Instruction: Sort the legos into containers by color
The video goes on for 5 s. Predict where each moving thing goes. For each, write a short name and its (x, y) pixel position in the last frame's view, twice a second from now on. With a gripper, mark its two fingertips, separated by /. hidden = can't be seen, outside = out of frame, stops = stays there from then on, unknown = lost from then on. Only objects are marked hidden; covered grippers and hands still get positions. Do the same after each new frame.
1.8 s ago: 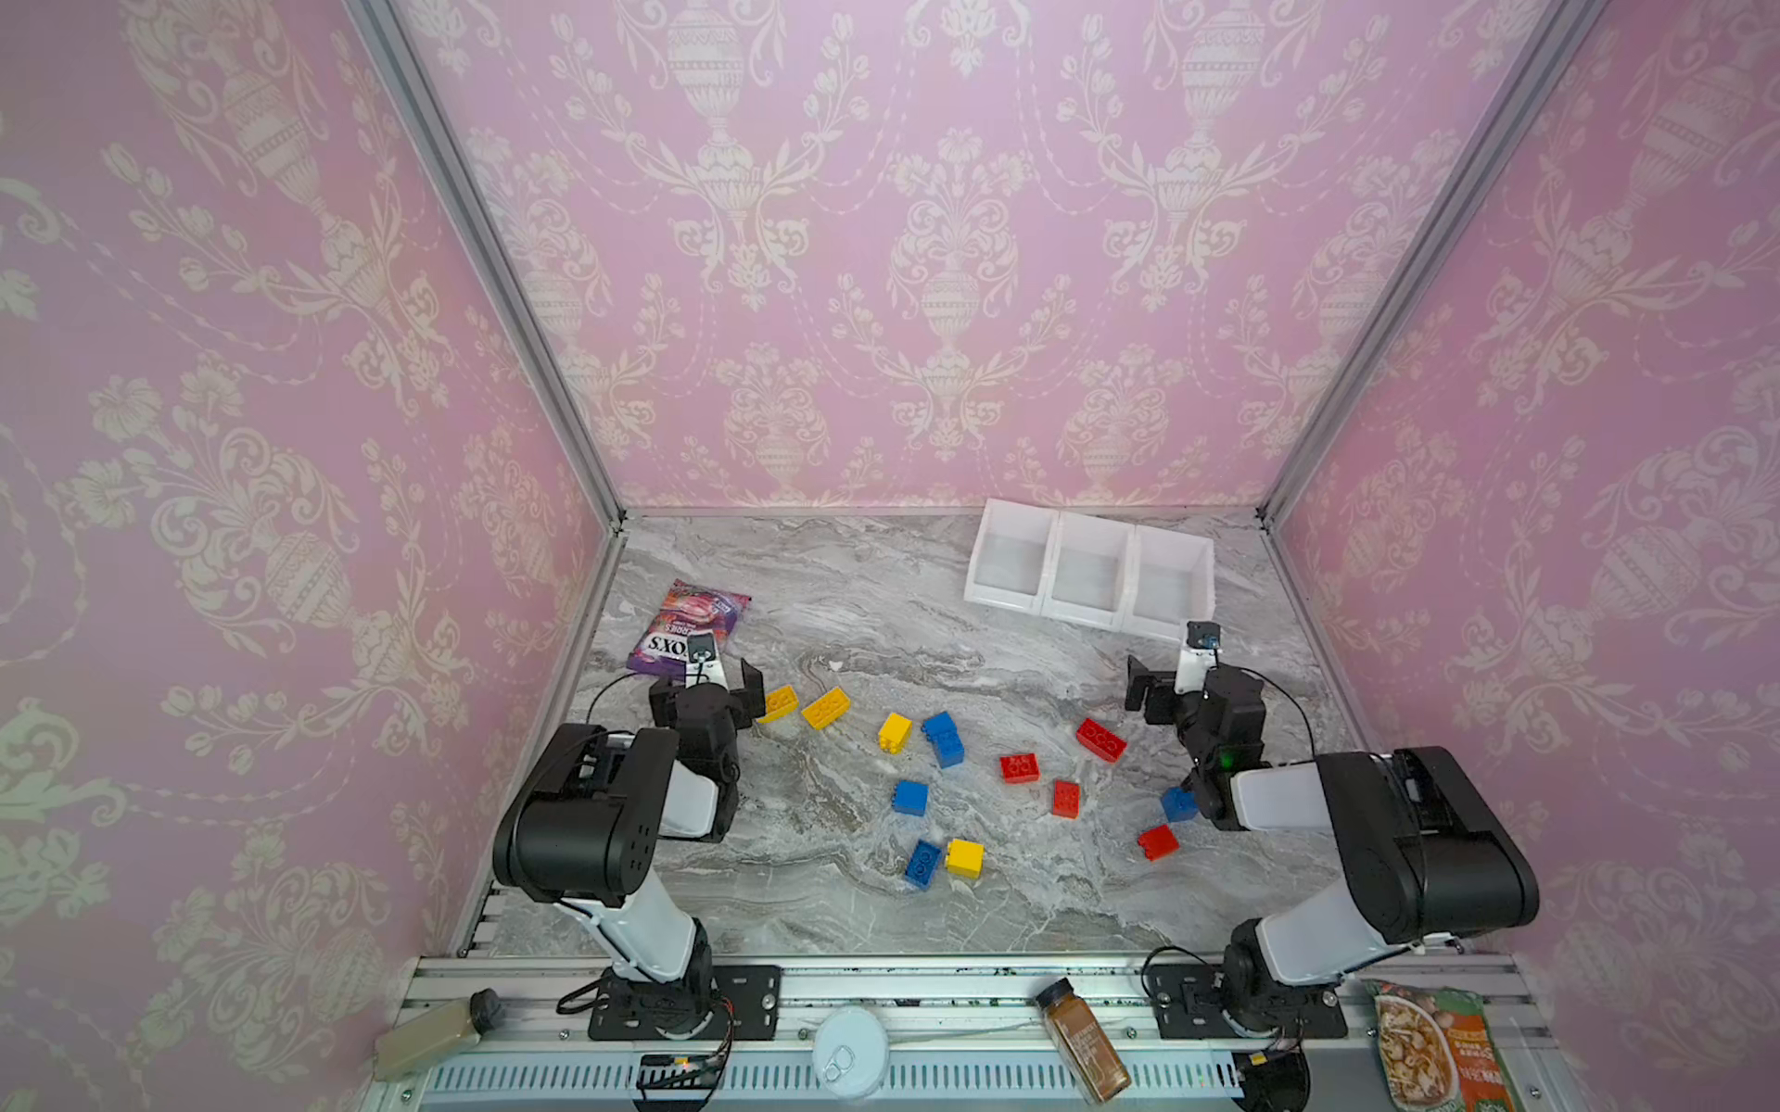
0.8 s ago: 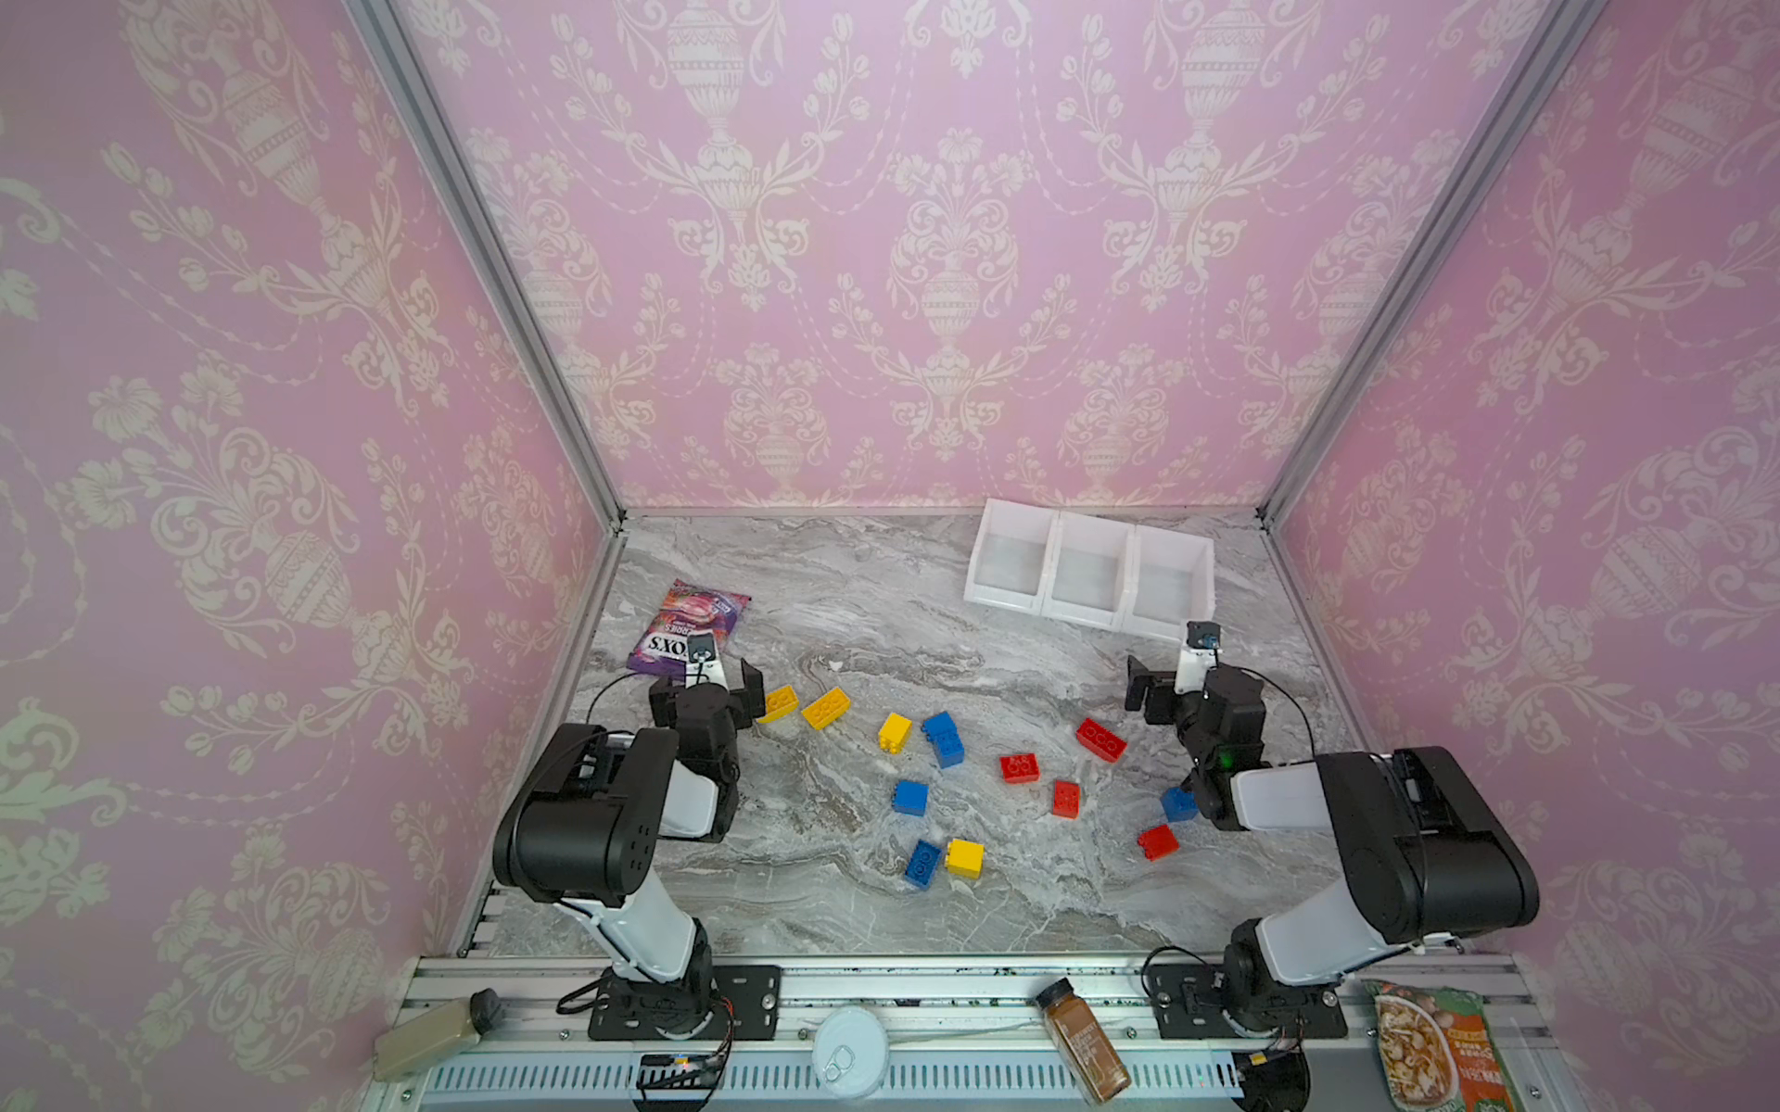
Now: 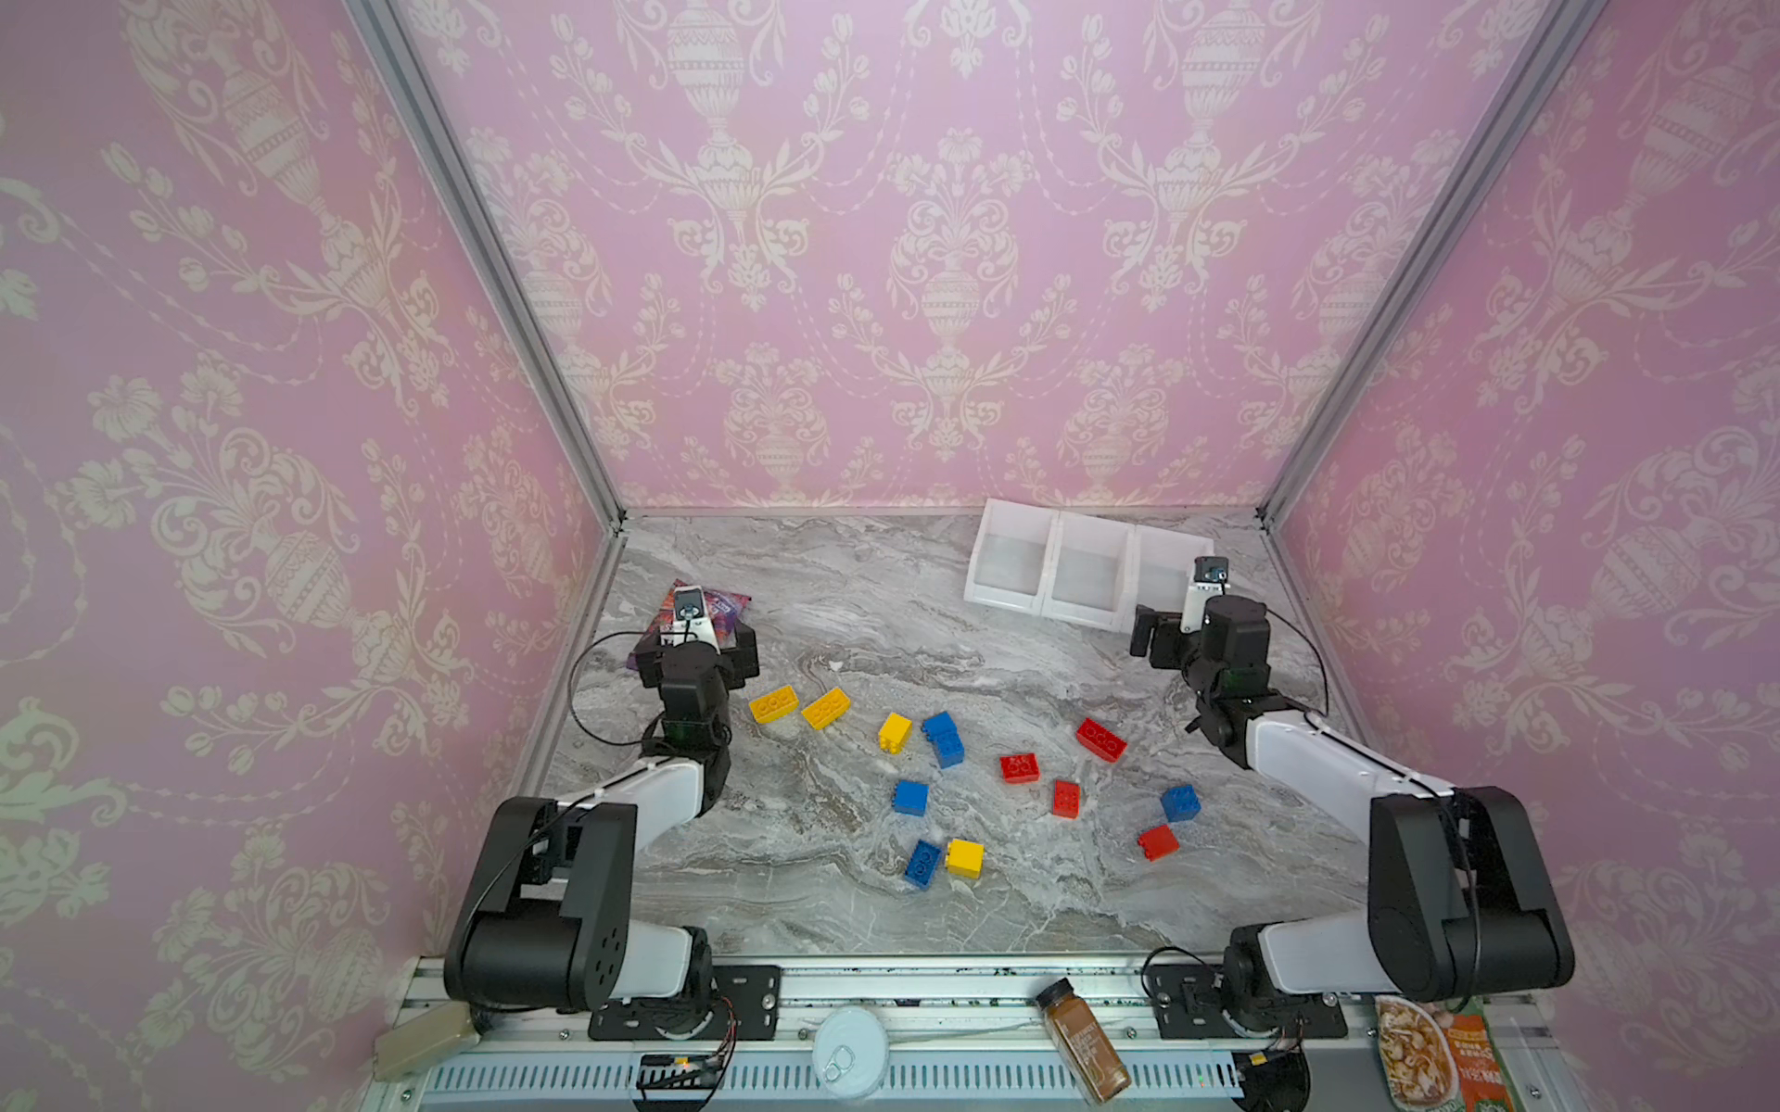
white three-compartment tray: (1090, 570) (1090, 570) (1090, 570) (1088, 572) (1043, 590) (1014, 604) (991, 616) (973, 625) stops
robot's left gripper: (660, 631)/(733, 621) (698, 634)/(769, 626) (730, 639)/(797, 628) (735, 645)/(801, 634) (738, 647)/(805, 637) (740, 654)/(806, 644) (748, 658)/(815, 650) (758, 674)/(825, 666) stops
robot's right gripper: (1138, 608)/(1208, 612) (1105, 565)/(1158, 575) (1104, 592)/(1137, 599) (1117, 593)/(1131, 596) (1076, 608)/(1090, 609) (1019, 640)/(1033, 640) (1000, 636)/(1033, 638) (1043, 640)/(1098, 647) (1142, 740)/(1212, 770) (1157, 772)/(1218, 804) (1165, 771)/(1208, 817)

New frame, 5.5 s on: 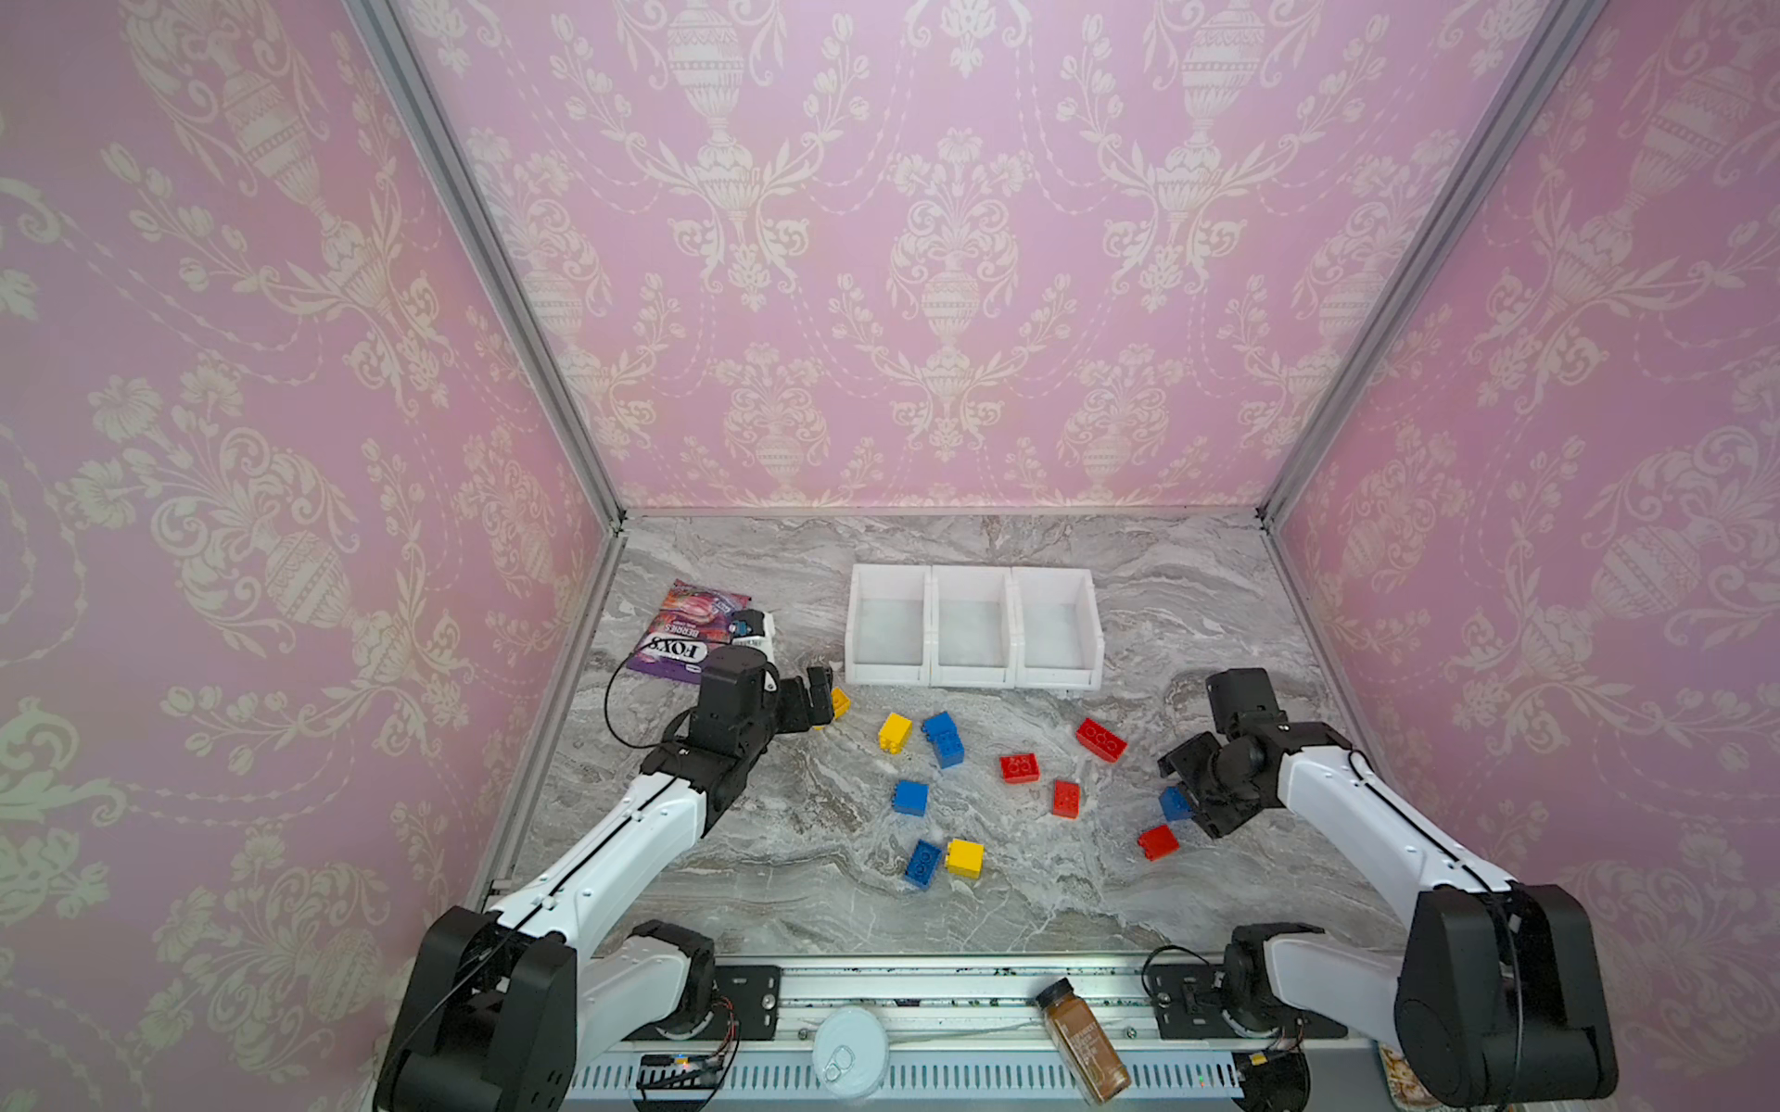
small blue brick: (1179, 801) (1177, 801) hidden hidden hidden hidden (1037, 641) stops
robot's right gripper: (1165, 775)/(1194, 815) (1170, 788)/(1185, 809) (1147, 714)/(1165, 730) (1077, 622)/(1098, 632) (1044, 621)/(1065, 628) (1032, 629)/(1065, 639) (1031, 621)/(1076, 634) (1038, 627)/(1092, 638) (1045, 641)/(1105, 653) (1042, 659)/(1102, 670) (1041, 657)/(1102, 670)

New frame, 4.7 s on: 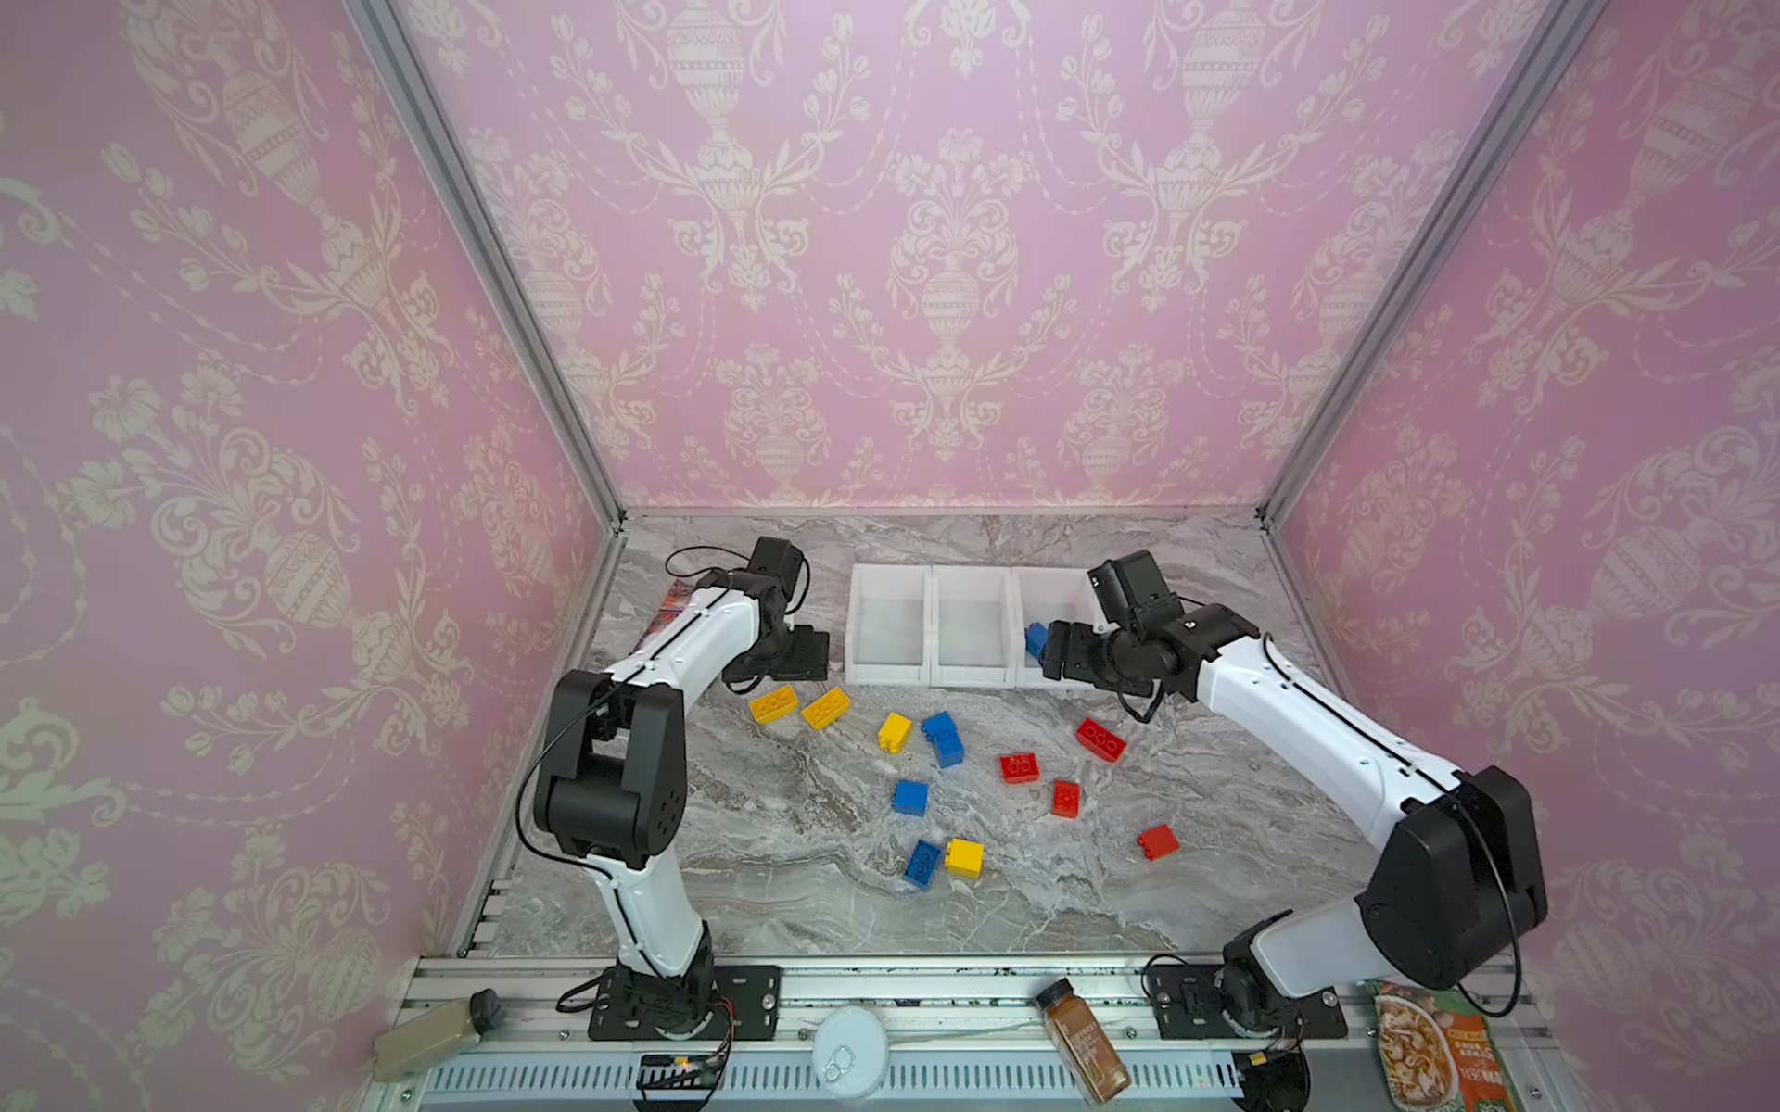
long yellow brick: (773, 703) (773, 703) (773, 703) (773, 703) (775, 703) (784, 692) hidden hidden hidden hidden (884, 642)
robot's left gripper: (753, 675)/(817, 674) (752, 675)/(805, 696) (754, 688)/(795, 710) (754, 695)/(789, 714) (765, 701)/(783, 710) (803, 652)/(822, 661) (886, 605)/(905, 614) (890, 631)/(912, 641) (877, 631)/(915, 648) (868, 620)/(918, 637) (824, 646)/(882, 655)
robot's right gripper: (1041, 658)/(1102, 670) (1040, 657)/(1102, 670) (1040, 657)/(1102, 670) (1041, 657)/(1102, 670) (1044, 668)/(1105, 682) (1048, 669)/(1109, 683) (1051, 670)/(1113, 687) (1052, 674)/(1113, 692) (1042, 688)/(1102, 703) (1012, 735)/(1073, 736) (1000, 774)/(1053, 765)

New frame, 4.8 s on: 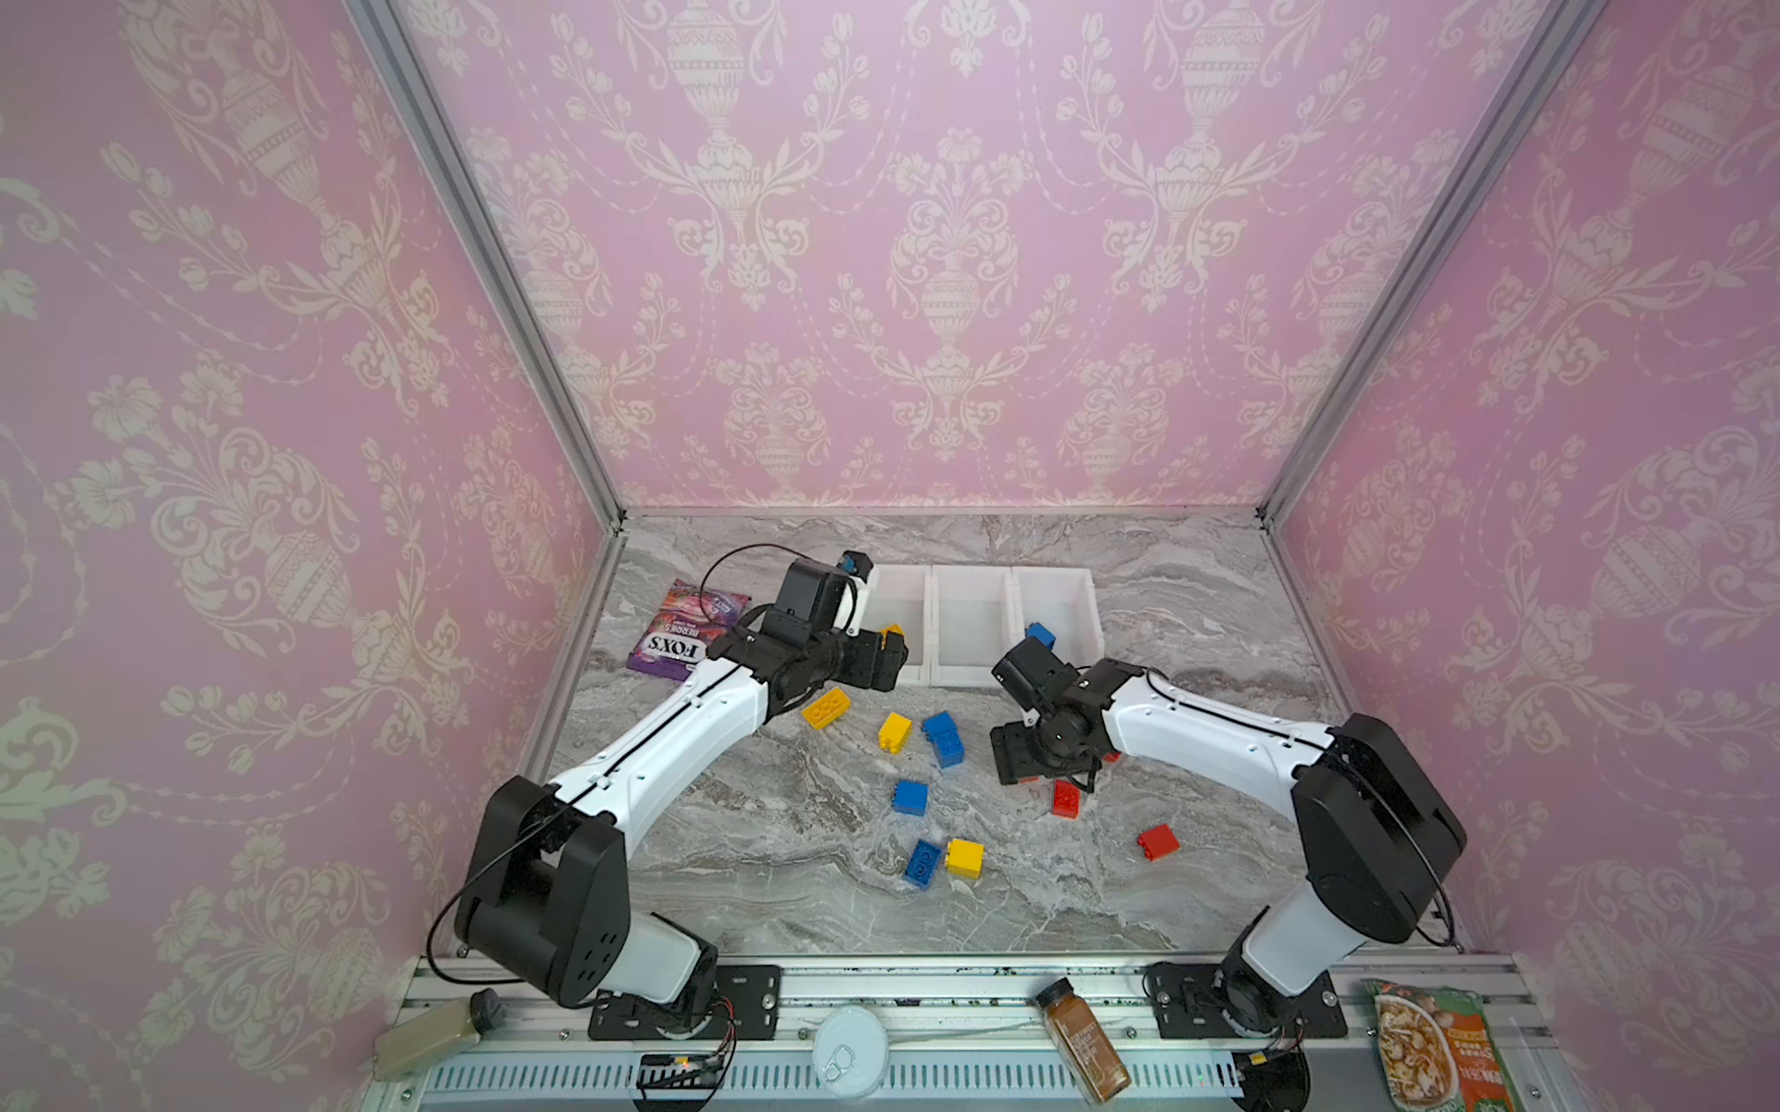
small red brick: (1018, 767) (1018, 767) (1018, 767) hidden hidden hidden hidden (960, 645) stops
robot's left gripper: (845, 641)/(904, 655) (811, 662)/(870, 667) (811, 661)/(869, 665) (811, 660)/(869, 665) (809, 662)/(868, 667) (811, 687)/(868, 689) (810, 697)/(870, 697) (810, 694)/(870, 694) (802, 692)/(864, 691) (789, 692)/(854, 694) (796, 684)/(845, 701)
robot's right gripper: (1001, 768)/(1057, 760) (990, 770)/(1039, 760) (997, 768)/(1036, 760) (1001, 768)/(1033, 762) (987, 730)/(1021, 724) (971, 634)/(1004, 631) (957, 625)/(988, 622) (952, 632)/(990, 628) (953, 633)/(997, 628) (971, 650)/(1027, 643) (1014, 706)/(1075, 701)

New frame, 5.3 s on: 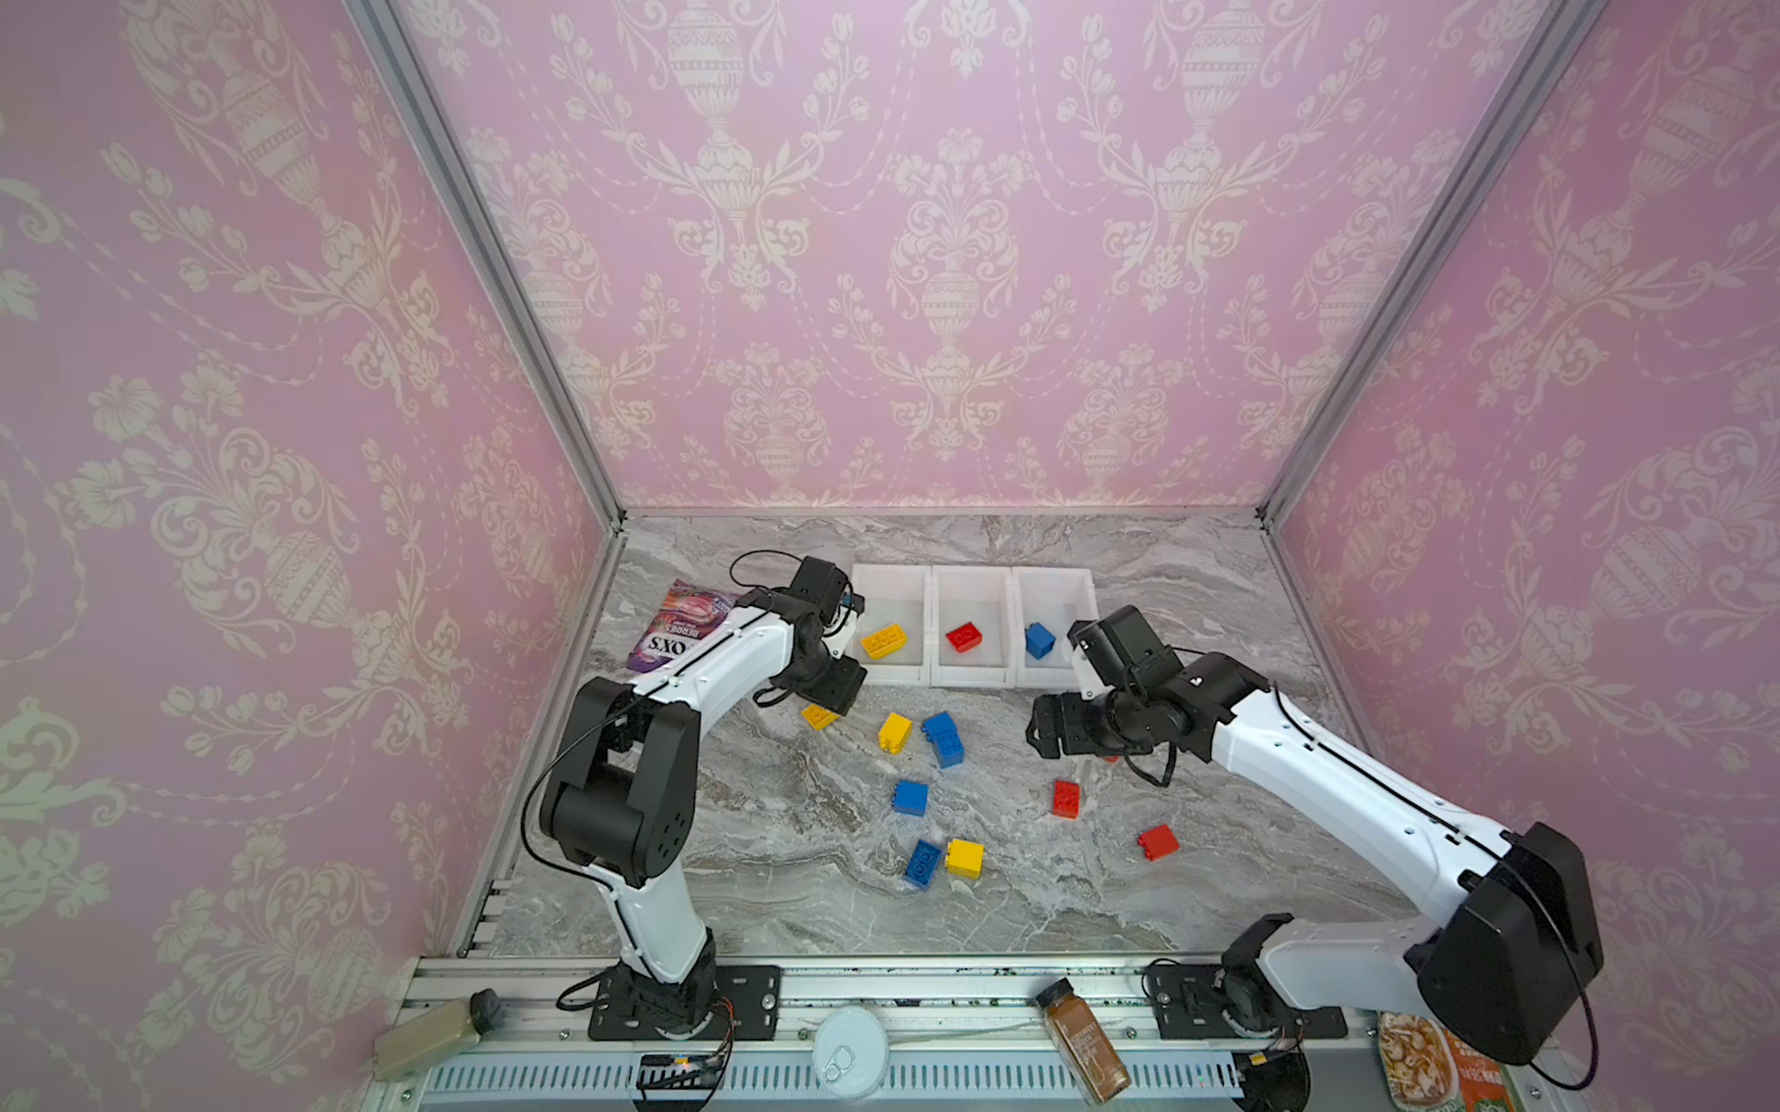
long yellow brick: (826, 706) (826, 707) (830, 710) (845, 702) (876, 642) hidden (907, 618) stops
robot's left gripper: (810, 684)/(852, 702) (818, 694)/(855, 712) (827, 705)/(845, 714) (843, 694)/(861, 704) (878, 607)/(896, 617) (873, 604)/(900, 619) (862, 588)/(902, 610) (856, 596)/(906, 616) (846, 620)/(910, 638) stops
robot's right gripper: (1029, 735)/(1091, 733) (1035, 734)/(1098, 735) (1041, 737)/(1104, 739) (1044, 734)/(1106, 737) (1045, 739)/(1108, 743) (1050, 735)/(1113, 739) (1049, 739)/(1113, 742) (1069, 741)/(1133, 742) (1074, 741)/(1129, 738) (1071, 736)/(1122, 732) (1071, 735)/(1113, 731)

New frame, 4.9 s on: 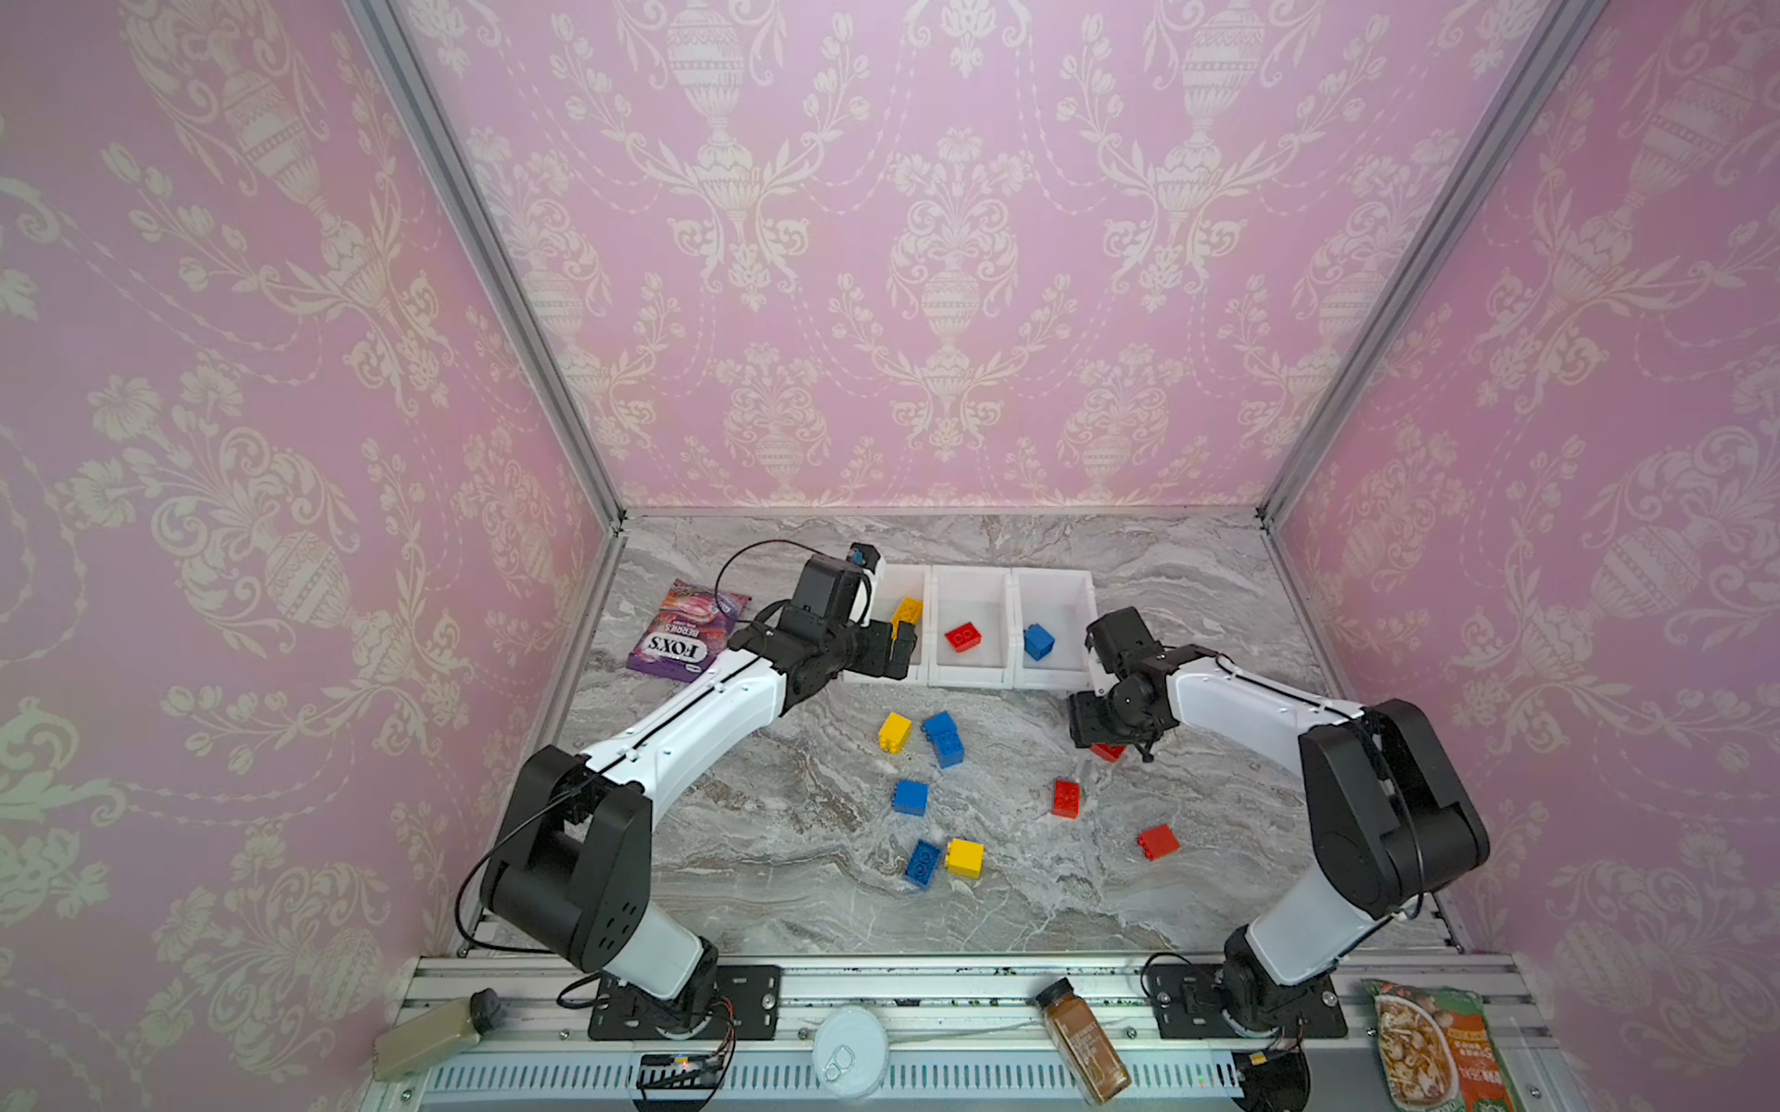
long red brick: (1101, 739) (1096, 743) (1090, 745) hidden hidden (979, 645) (984, 647) hidden hidden (985, 651) (985, 651)
robot's left gripper: (850, 627)/(914, 642) (849, 625)/(913, 639) (847, 629)/(911, 643) (844, 632)/(909, 646) (838, 645)/(903, 658) (838, 644)/(903, 656) (837, 644)/(902, 656) (829, 646)/(895, 657) (825, 658)/(892, 668) (814, 681)/(879, 686) (809, 687)/(872, 688)
robot's right gripper: (1072, 733)/(1114, 730) (1077, 741)/(1102, 738) (1074, 745)/(1095, 741) (1021, 664)/(1043, 660) (972, 624)/(993, 620) (967, 625)/(990, 621) (963, 628)/(994, 622) (955, 680)/(1000, 666) (935, 744)/(979, 726) (933, 765)/(971, 748) (930, 751)/(956, 739)

